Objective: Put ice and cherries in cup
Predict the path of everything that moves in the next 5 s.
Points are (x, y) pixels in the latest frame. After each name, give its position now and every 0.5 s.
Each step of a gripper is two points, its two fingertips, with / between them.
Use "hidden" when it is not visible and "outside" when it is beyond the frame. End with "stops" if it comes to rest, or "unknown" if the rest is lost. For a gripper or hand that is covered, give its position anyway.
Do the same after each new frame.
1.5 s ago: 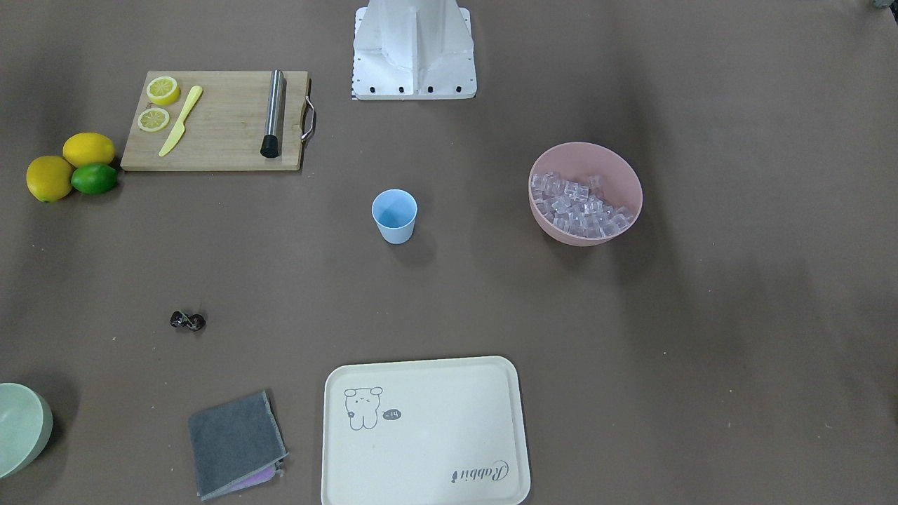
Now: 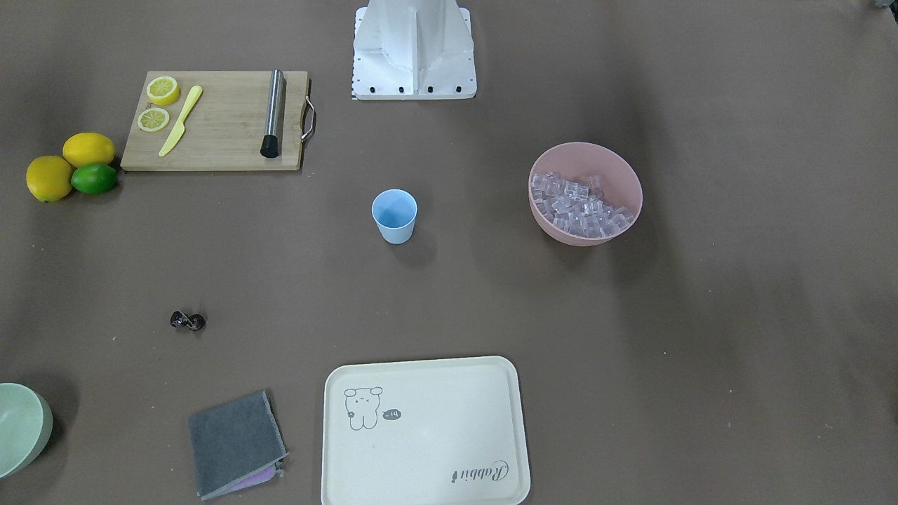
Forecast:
robot's left gripper: outside outside outside (854, 170)/(802, 150) (743, 196)/(696, 192) (676, 208)/(628, 215) (631, 201)/(583, 208) (626, 202)/(580, 209) (614, 197)/(568, 202) (605, 191)/(558, 193) (607, 193)/(560, 192)

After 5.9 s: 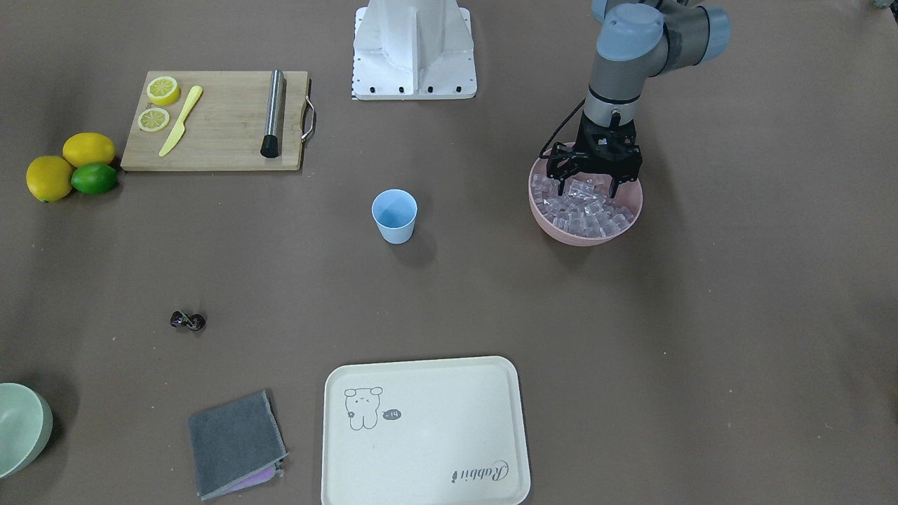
clear ice cube: (578, 192) (578, 192) (578, 191) (578, 190) (577, 189) (568, 183) (554, 175) (510, 181) (467, 189) (437, 193) (406, 197)
robot's left gripper: (609, 198)/(562, 195) (599, 198)/(565, 196) (591, 196)/(564, 194) (584, 196)/(570, 195) (582, 194)/(568, 192) (579, 187)/(565, 185) (568, 177)/(554, 175) (513, 180)/(499, 177) (459, 193)/(444, 191) (415, 202)/(400, 201) (404, 200)/(389, 199)

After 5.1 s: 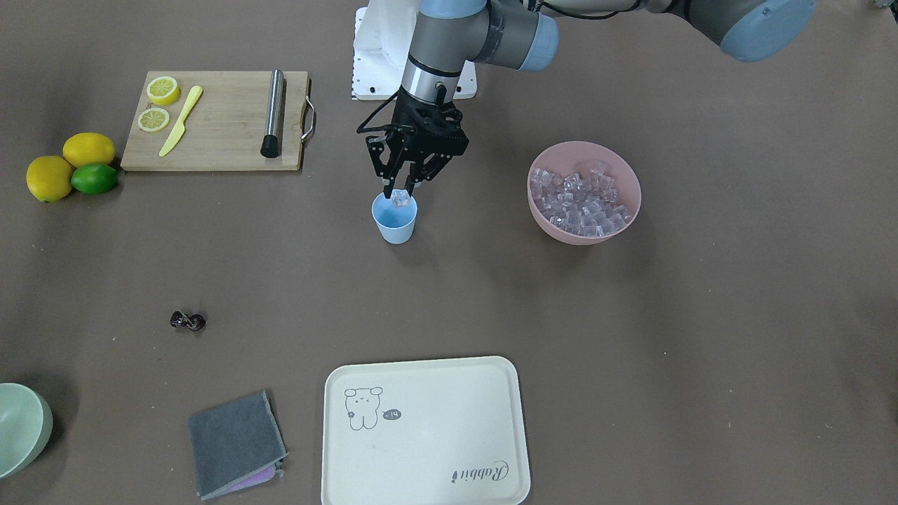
clear ice cube: (400, 198) (398, 207) (396, 217) stops
clear ice cube: (599, 171) (599, 171) (599, 171) (599, 171) (599, 171) (599, 171) (599, 171) (599, 171) (598, 171) (593, 168) (563, 166)
robot's left gripper: (403, 199)/(388, 197) (403, 197)/(385, 195) (424, 183)/(404, 180) (526, 161)/(505, 157) (607, 169)/(583, 164) (623, 179)/(597, 172) (612, 176)/(587, 168) (610, 176)/(586, 169) (610, 179)/(589, 173) (605, 177)/(592, 174) (574, 169)/(560, 165)

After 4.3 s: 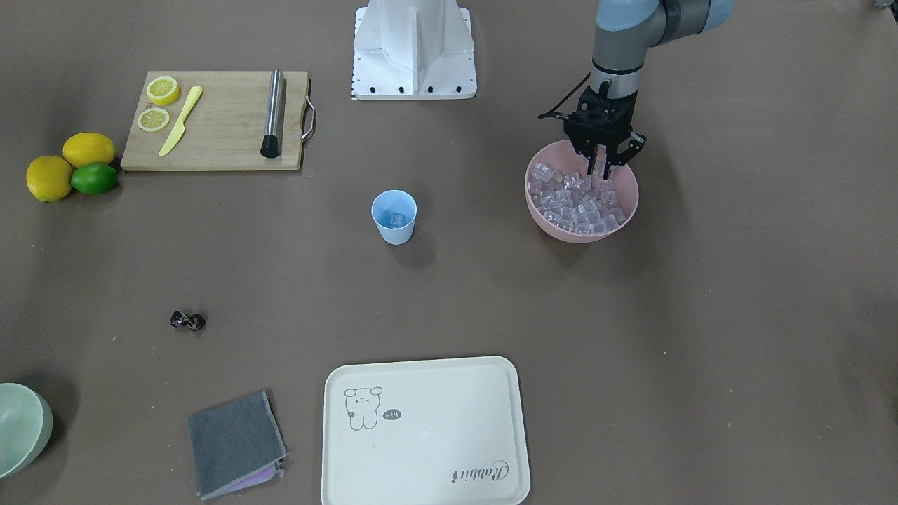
clear ice cube: (598, 171) (588, 165) (526, 168) (465, 175) (428, 191) (401, 207) (397, 219) stops
robot's left gripper: (606, 179)/(592, 175) (596, 173)/(583, 169) (532, 168)/(518, 164) (465, 184)/(451, 183) (418, 203)/(404, 202) (411, 206)/(390, 206) (436, 197)/(387, 195) (519, 157)/(467, 154) (585, 162)/(534, 161) (597, 180)/(548, 178) (598, 184)/(559, 183)

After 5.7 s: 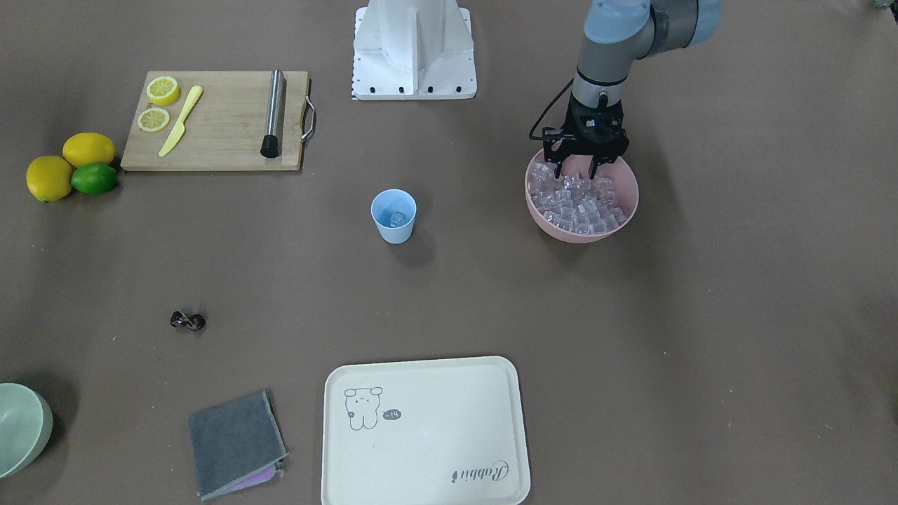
clear ice cube: (571, 181) (571, 181) (571, 181) (571, 181) (566, 176) (560, 171) (507, 181) (465, 190) (426, 199) (401, 207) (396, 214)
robot's left gripper: (590, 178)/(558, 177) (583, 177)/(561, 176) (581, 178)/(563, 177) (581, 179)/(560, 177) (577, 178)/(565, 178) (570, 170)/(558, 169) (512, 179)/(499, 178) (456, 191)/(443, 190) (417, 199)/(404, 199) (402, 199)/(390, 199) (404, 196)/(381, 195)

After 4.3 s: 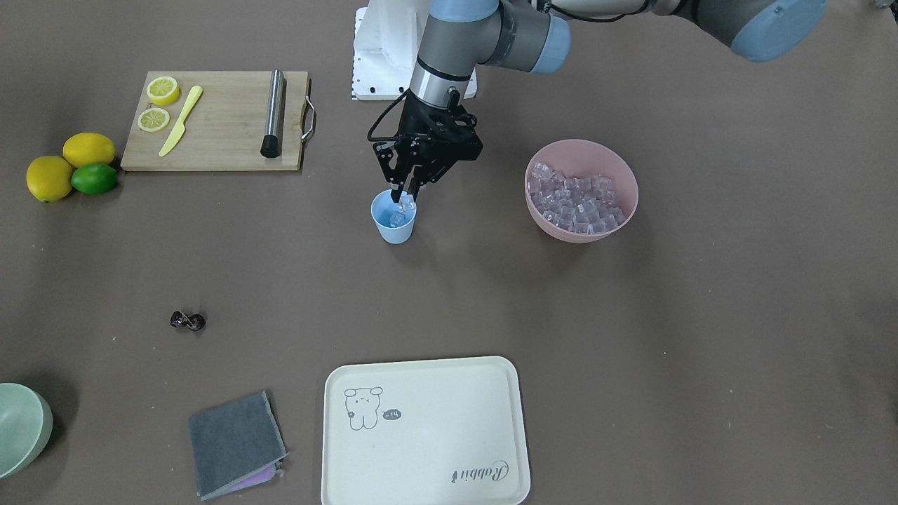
clear ice cube: (404, 203) (398, 211) (393, 217) stops
robot's left gripper: (408, 201)/(395, 201) (400, 197)/(386, 197) (414, 190)/(373, 188) (458, 174)/(409, 170) (555, 168)/(501, 163) (714, 179)/(653, 169) outside/(851, 161) outside outside outside outside
robot's right gripper: outside outside outside outside outside (55, 205)/outside (152, 223)/(92, 229) (186, 237)/(127, 241) (193, 250)/(134, 259) (208, 266)/(151, 279) (205, 295)/(159, 314)

